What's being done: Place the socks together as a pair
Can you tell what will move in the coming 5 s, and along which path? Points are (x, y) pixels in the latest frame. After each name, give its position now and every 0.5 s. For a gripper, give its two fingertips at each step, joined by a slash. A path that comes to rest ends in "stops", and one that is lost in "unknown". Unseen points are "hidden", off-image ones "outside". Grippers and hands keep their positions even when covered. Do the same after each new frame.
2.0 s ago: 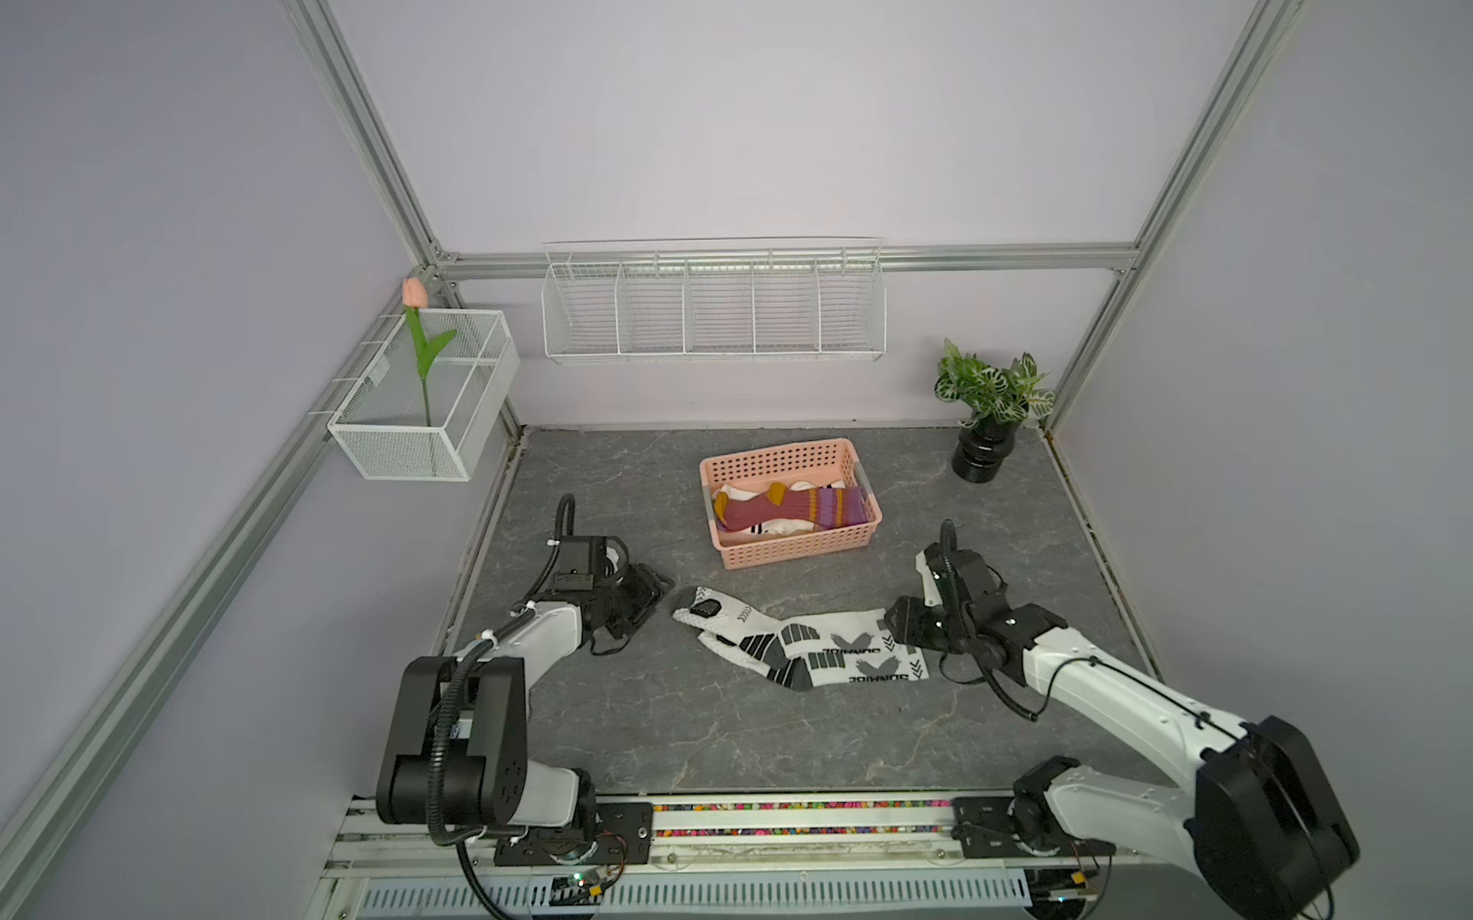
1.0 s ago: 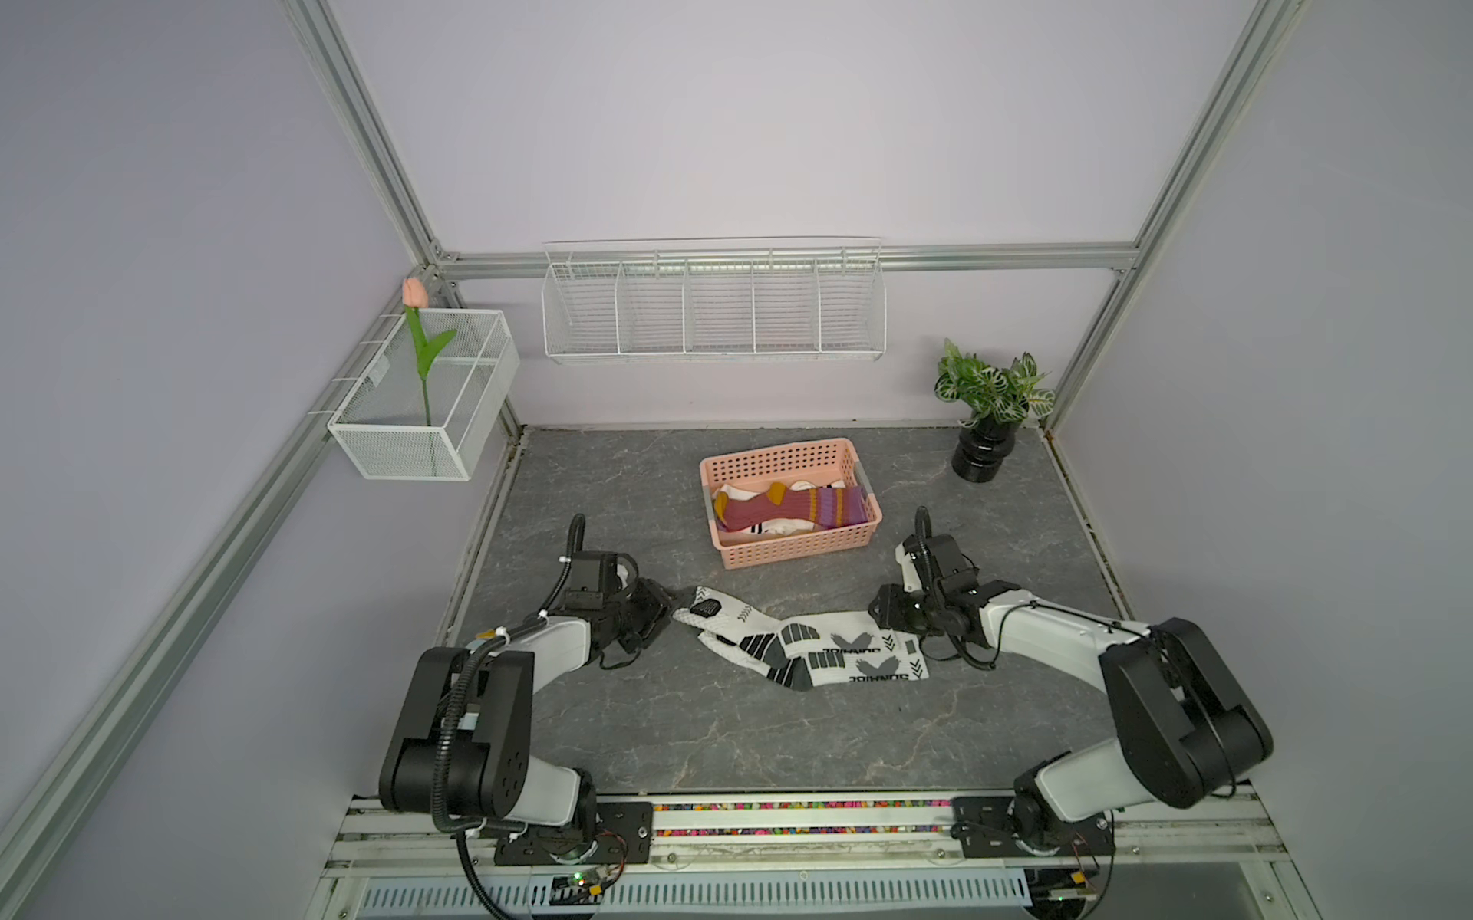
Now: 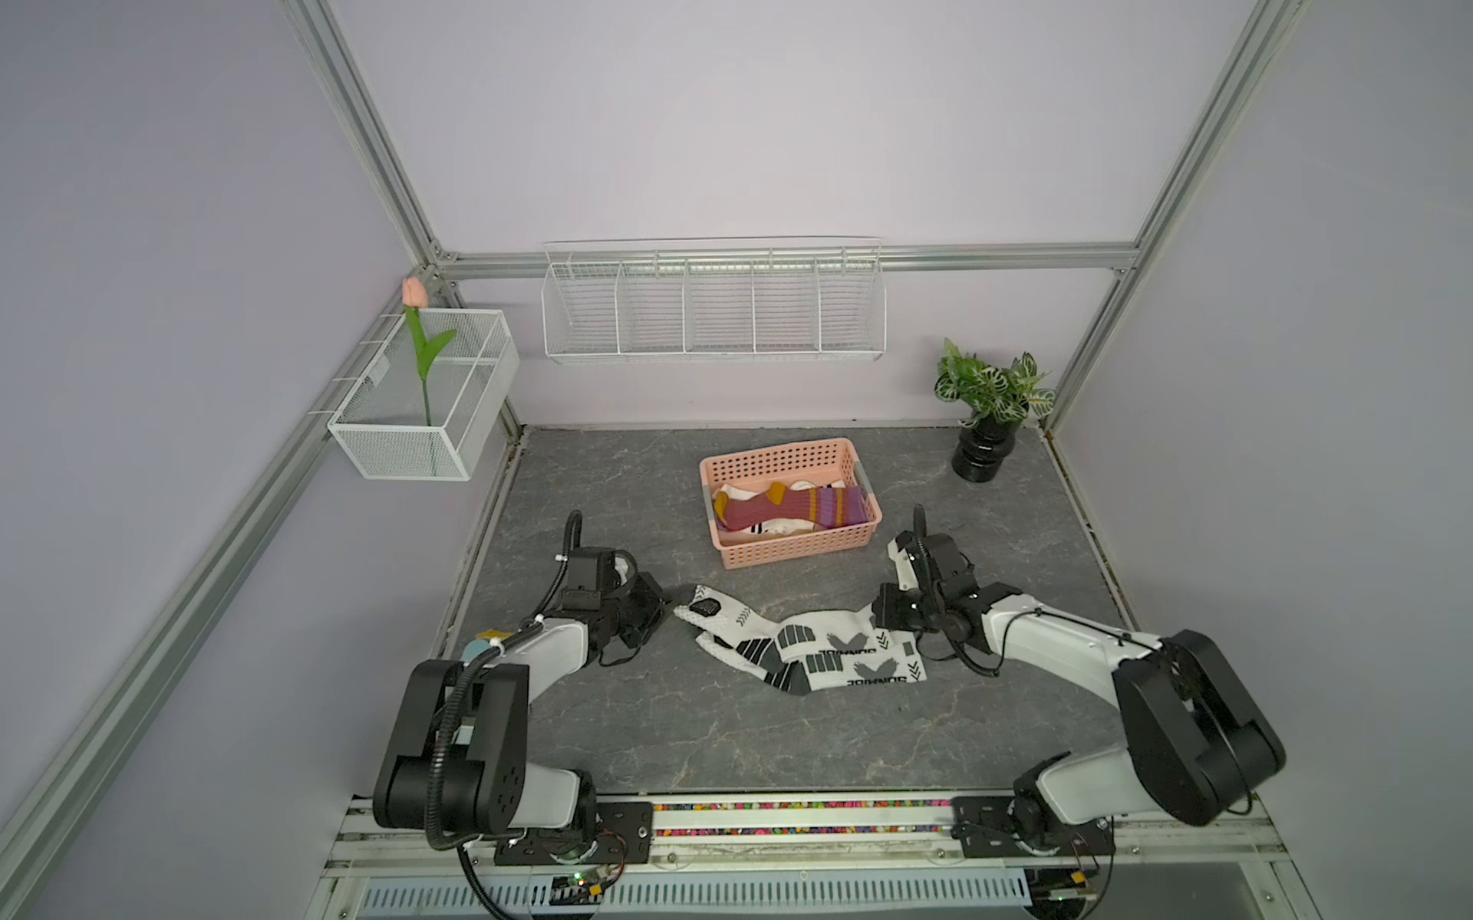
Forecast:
white and grey patterned sock: (785, 626) (787, 614) (801, 628) (806, 637) (808, 646) (808, 651) (808, 651) (808, 650) (807, 646) (806, 641) (800, 602)
white and grey patterned sock: (810, 662) (806, 662) (806, 662) (806, 662) (806, 665) (806, 665) (806, 665) (808, 666) (807, 661) (806, 655) (800, 613)
robot's left gripper: (678, 602)/(678, 601) (680, 572)/(680, 572) (698, 581)/(699, 581) (701, 600)/(702, 600) (702, 607)/(703, 607) (692, 625)/(708, 615) (682, 632)/(713, 614) (692, 643)/(722, 627) (696, 642)/(715, 633) (704, 631)/(706, 630) (695, 594)/(697, 593)
robot's right gripper: (872, 608)/(874, 608) (887, 590)/(889, 590) (909, 614)/(911, 614) (914, 622)/(915, 622) (913, 631)/(916, 631) (908, 632)/(923, 632) (899, 640)/(938, 645) (891, 650)/(927, 656) (890, 647)/(909, 651) (896, 647)/(899, 647) (907, 581)/(910, 581)

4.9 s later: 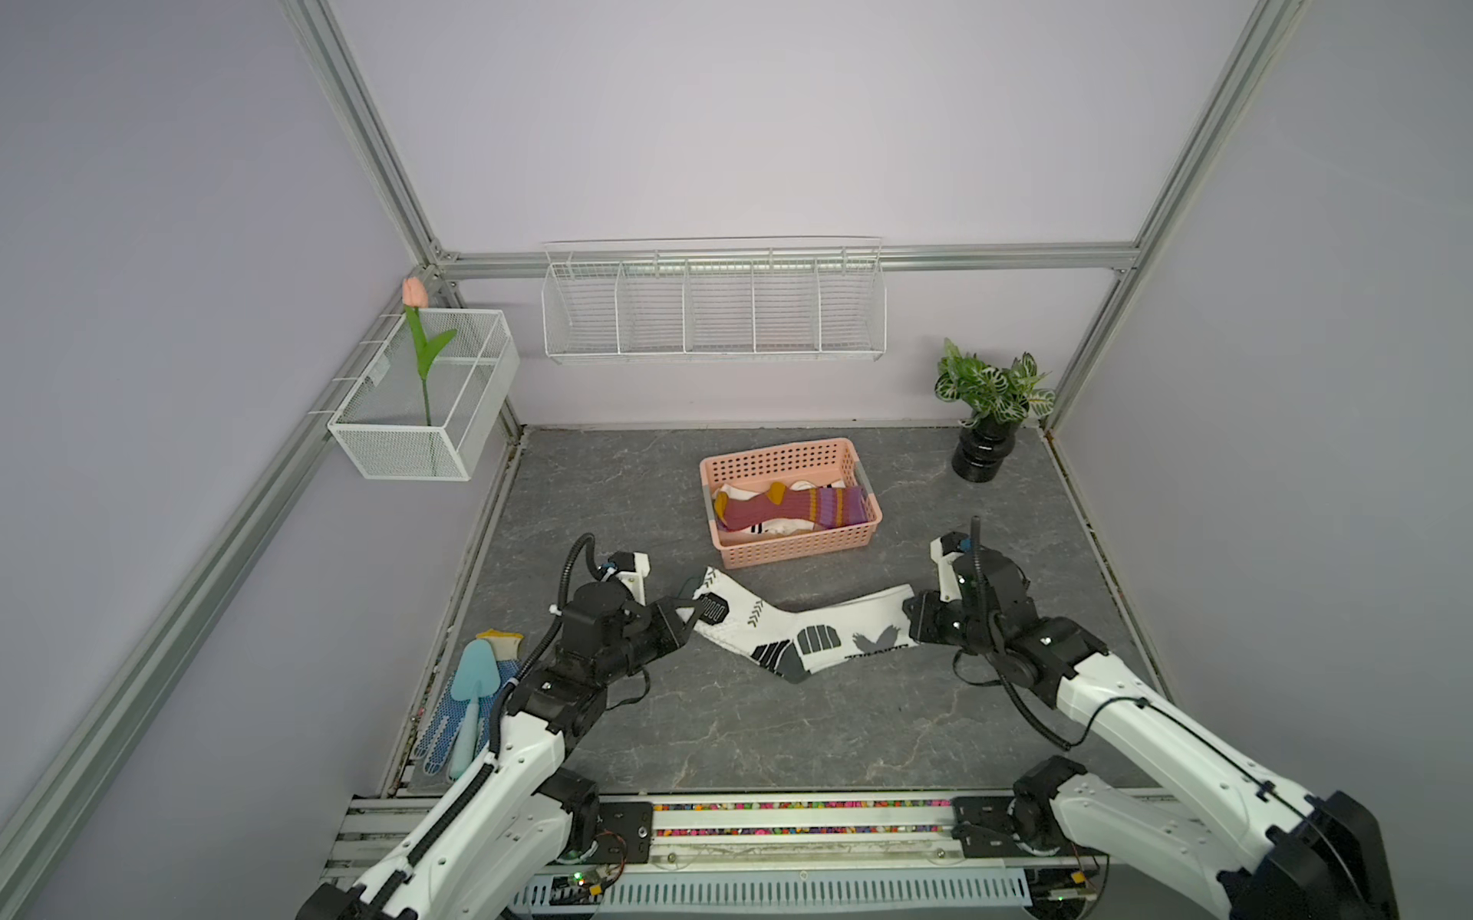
white and grey patterned sock: (801, 623) (796, 517) (794, 492) (796, 488) (796, 491) (796, 495) stops
white and grey patterned sock: (801, 635) (796, 527) (796, 499) (799, 495) (799, 498) (798, 502) stops
robot's left gripper: (698, 607)/(699, 606) (694, 523)/(696, 522) (710, 492)/(712, 491) (719, 475)/(721, 474) (723, 480)/(725, 479) (721, 487)/(724, 487) (707, 476)/(730, 470) (767, 472)/(767, 472) (758, 511)/(759, 510) (753, 513)/(754, 512) (764, 480)/(775, 478)
robot's right gripper: (905, 604)/(908, 605) (899, 482)/(902, 482) (882, 450)/(885, 450) (876, 447)/(879, 447) (869, 448)/(872, 448) (864, 452)/(874, 451) (862, 465)/(891, 460) (839, 464)/(848, 462) (837, 493)/(844, 492) (837, 504)/(844, 503) (839, 468)/(857, 466)

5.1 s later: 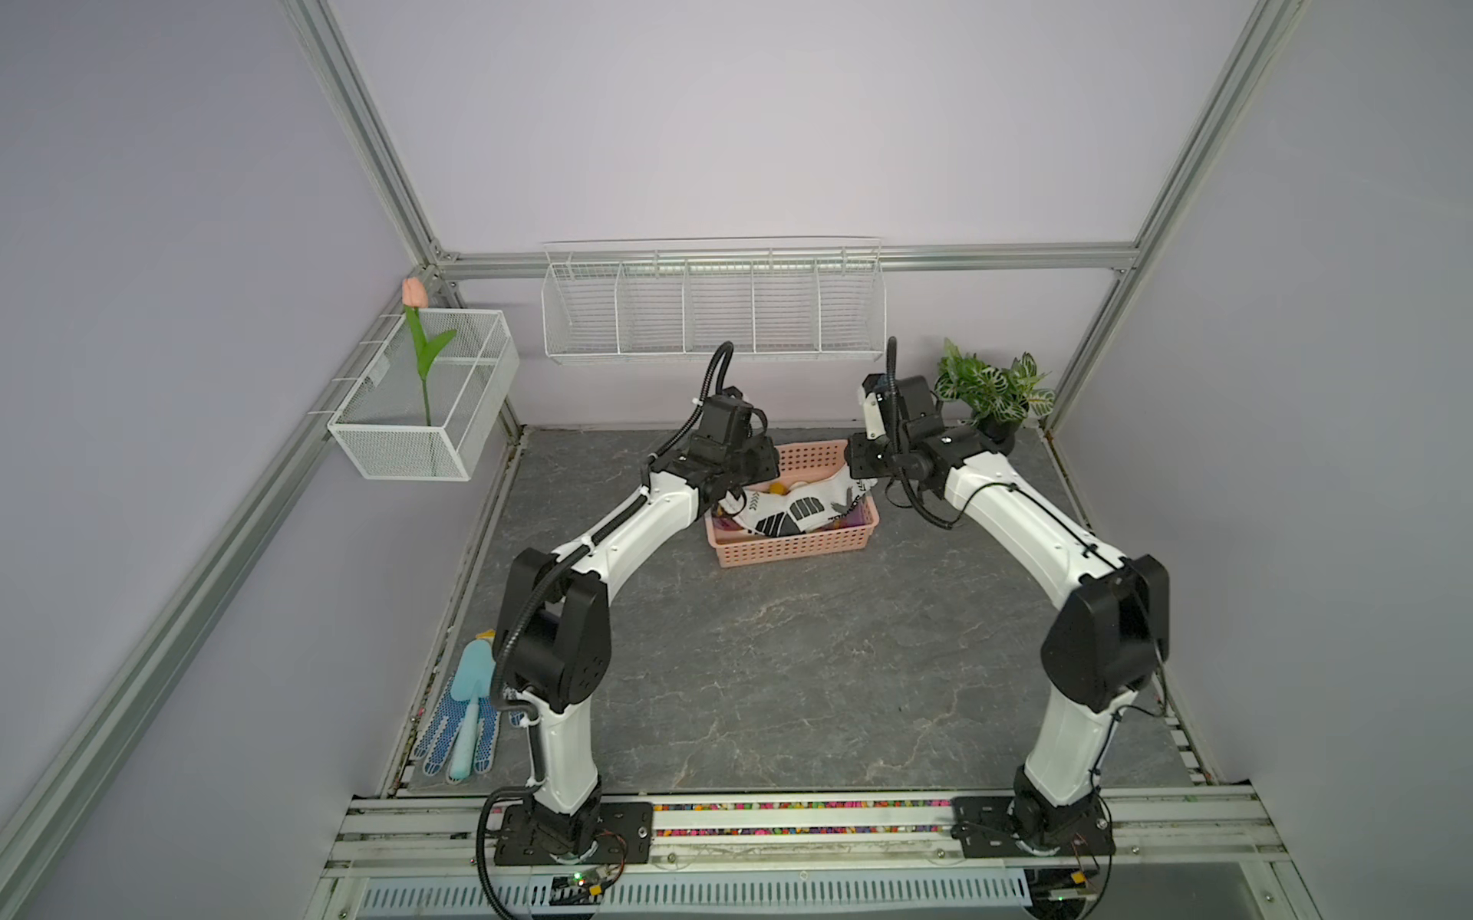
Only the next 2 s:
robot's left gripper: (766, 458)/(780, 455) (656, 476)/(715, 465) (518, 582)/(577, 547) (515, 580)/(571, 552) (538, 563)/(593, 544)
robot's right gripper: (846, 454)/(866, 452) (939, 503)/(998, 503) (977, 553)/(1036, 560) (981, 552)/(1035, 559) (971, 546)/(1022, 550)

